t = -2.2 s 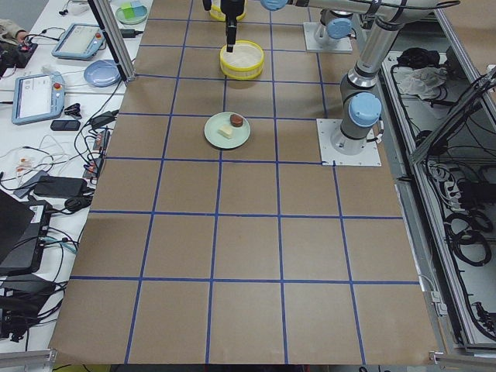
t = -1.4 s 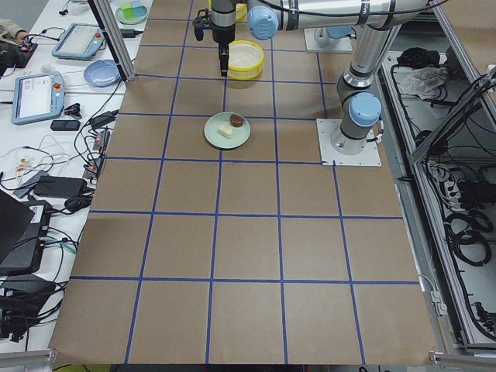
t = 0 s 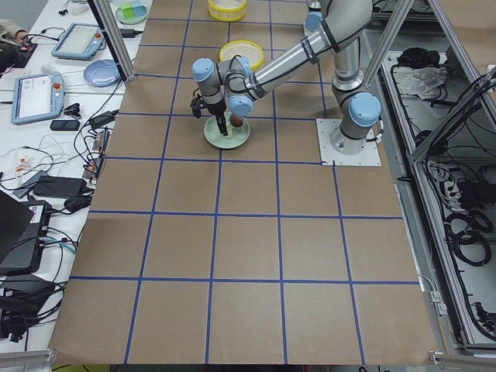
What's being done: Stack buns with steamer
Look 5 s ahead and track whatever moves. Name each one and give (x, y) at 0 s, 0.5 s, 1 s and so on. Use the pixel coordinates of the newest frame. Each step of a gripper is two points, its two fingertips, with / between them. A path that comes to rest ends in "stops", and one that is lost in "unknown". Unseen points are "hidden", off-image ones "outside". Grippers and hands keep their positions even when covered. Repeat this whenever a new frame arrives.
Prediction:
pale yellow bun: (226, 131) (223, 129) (220, 127) (224, 92) (230, 52) (240, 51) (247, 53) (248, 58) (248, 60) stops
robot's left gripper: (226, 134)/(224, 121) (229, 138)/(226, 126) (223, 132)/(222, 129) (214, 98)/(214, 96) (231, 50)/(231, 49) (243, 48)/(243, 47) (246, 55)/(245, 51) (248, 57)/(244, 47) (244, 54)/(241, 41) (229, 62)/(228, 49) (219, 84)/(220, 70)
robot's right gripper: outside outside outside outside outside outside outside outside outside outside (247, 14)/(248, 13)

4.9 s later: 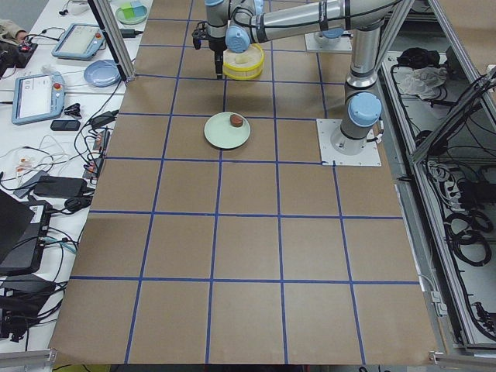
brown bun: (236, 120) (236, 120) (236, 120) (236, 120) (236, 120) (236, 120) (235, 118) (227, 108) (220, 99) (217, 95) (218, 92)
robot's left gripper: (220, 78)/(220, 64) (220, 98)/(221, 84) (227, 115)/(226, 100) (232, 123)/(231, 108) (236, 126)/(235, 112) (237, 124)/(236, 116) (235, 120)/(234, 118) (222, 108)/(222, 106) (218, 96)/(217, 95) stops
robot's right gripper: (246, 10)/(247, 9) (249, 23)/(249, 22) (248, 30)/(249, 29) (250, 33)/(250, 32) (249, 34)/(249, 33) (248, 36)/(249, 35) (249, 36)/(249, 36) (249, 36)/(249, 35) (249, 37)/(249, 35) (248, 38)/(250, 34) (246, 36)/(250, 28)

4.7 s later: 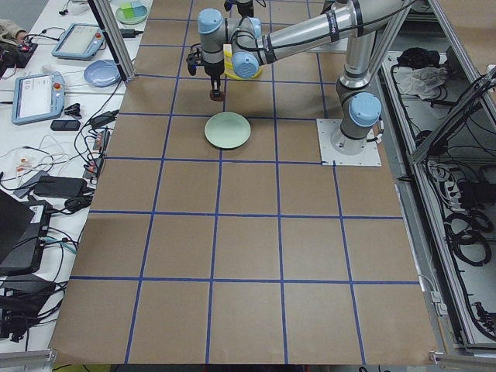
brown bun: (217, 95) (219, 88) (225, 75) (235, 58) (245, 41) (248, 44) (249, 52) stops
robot's left gripper: (217, 96)/(217, 95) (218, 93)/(218, 91) (227, 72)/(226, 70) (243, 48)/(243, 46) (247, 39)/(246, 37) (250, 46)/(248, 41) (251, 48)/(246, 36) (245, 44)/(241, 31) (242, 48)/(239, 35) (236, 49)/(234, 34) (227, 49)/(225, 34)
robot's right gripper: (248, 38)/(250, 33) (241, 29)/(247, 19) (237, 0)/outside outside outside outside outside outside outside stops

